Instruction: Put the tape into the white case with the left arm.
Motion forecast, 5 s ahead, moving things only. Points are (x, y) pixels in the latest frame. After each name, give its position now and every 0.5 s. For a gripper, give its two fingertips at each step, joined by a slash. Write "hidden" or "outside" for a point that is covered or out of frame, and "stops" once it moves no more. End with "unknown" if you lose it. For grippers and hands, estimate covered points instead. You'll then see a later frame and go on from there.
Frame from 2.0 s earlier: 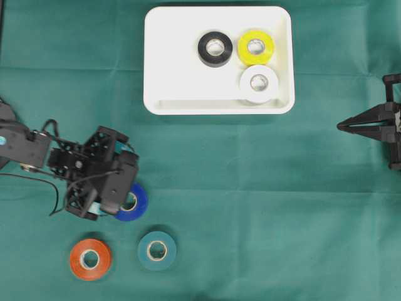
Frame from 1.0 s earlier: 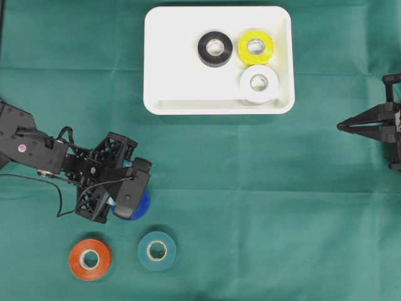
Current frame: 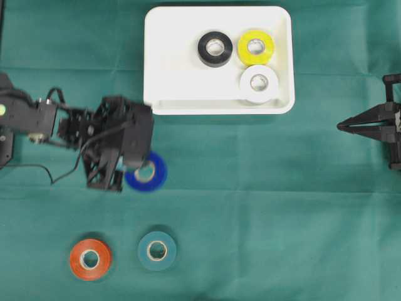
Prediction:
blue tape roll: (146, 171) (158, 103) (166, 70) (171, 62) (175, 53) stops
left gripper: (147, 150)/(139, 174) (153, 82)/(155, 98) (159, 48)/(164, 62) (164, 40)/(169, 54) (170, 32)/(174, 46) (164, 28)/(169, 52) (148, 33)/(156, 70) (131, 67)/(134, 105) (115, 98)/(112, 136) (106, 118)/(99, 155) (98, 138)/(86, 173)

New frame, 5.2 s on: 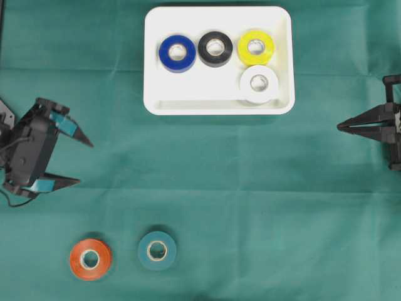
red-orange tape roll: (90, 259) (90, 259) (90, 259) (90, 259) (90, 259) (90, 259) (91, 258) (100, 244) (117, 210) (135, 176) (152, 142)
left gripper: (94, 147)/(81, 181) (94, 167)/(78, 198) (94, 187)/(76, 216) (94, 207)/(73, 233) (111, 229)/(81, 266) (117, 235)/(85, 278) (112, 240)/(85, 276) (111, 231)/(92, 258) (125, 193)/(110, 221) (139, 156)/(128, 184) (154, 121)/(148, 145)

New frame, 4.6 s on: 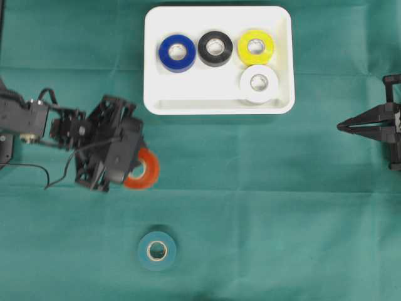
red-orange tape roll: (139, 169) (156, 134) (173, 99) (181, 85) (184, 84) stops
left gripper: (142, 148)/(132, 176) (157, 113)/(152, 137) (172, 78)/(173, 98) (176, 59)/(179, 84) (173, 52)/(176, 87) (158, 64)/(159, 104) (125, 98)/(122, 136) (101, 112)/(95, 150) (96, 128)/(88, 165) (103, 156)/(90, 192) (116, 166)/(101, 202)

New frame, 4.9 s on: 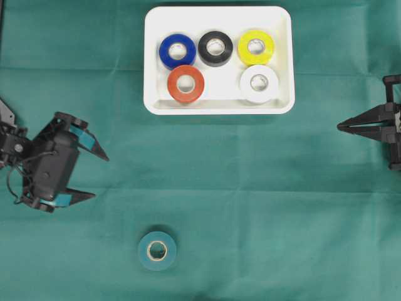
teal tape roll: (157, 251) (157, 251) (157, 251) hidden hidden (160, 248) (165, 236) (181, 179) (205, 114) (218, 88) (221, 83)
left gripper: (109, 160)/(96, 196) (142, 191)/(124, 227) (171, 216)/(149, 258) (179, 223)/(157, 267) (178, 224)/(159, 265) (172, 229)/(156, 262) (171, 216)/(156, 246) (182, 157)/(174, 182) (205, 92)/(203, 112) (218, 62)/(220, 86) (223, 51)/(226, 85)

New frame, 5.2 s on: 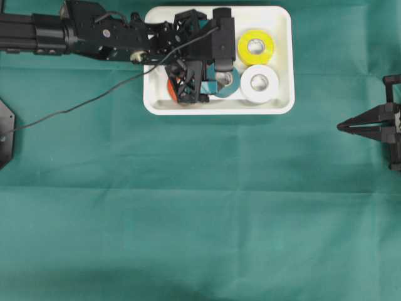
left gripper: (224, 46)/(229, 84) (212, 81)/(211, 120) (200, 116)/(193, 156) (180, 154)/(172, 190) (178, 154)/(171, 189) (157, 149)/(149, 185) (134, 136)/(128, 174) (111, 122)/(106, 160) (86, 115)/(81, 155) (67, 114)/(60, 155) (59, 111)/(53, 153)
right gripper: (337, 125)/(337, 127) (337, 125)/(337, 127) (337, 125)/(337, 127) (337, 125)/(337, 127) (337, 125)/(337, 127) (337, 125)/(337, 127) (340, 123)/(340, 126) (344, 121)/(344, 123) (344, 121)/(344, 124) stops

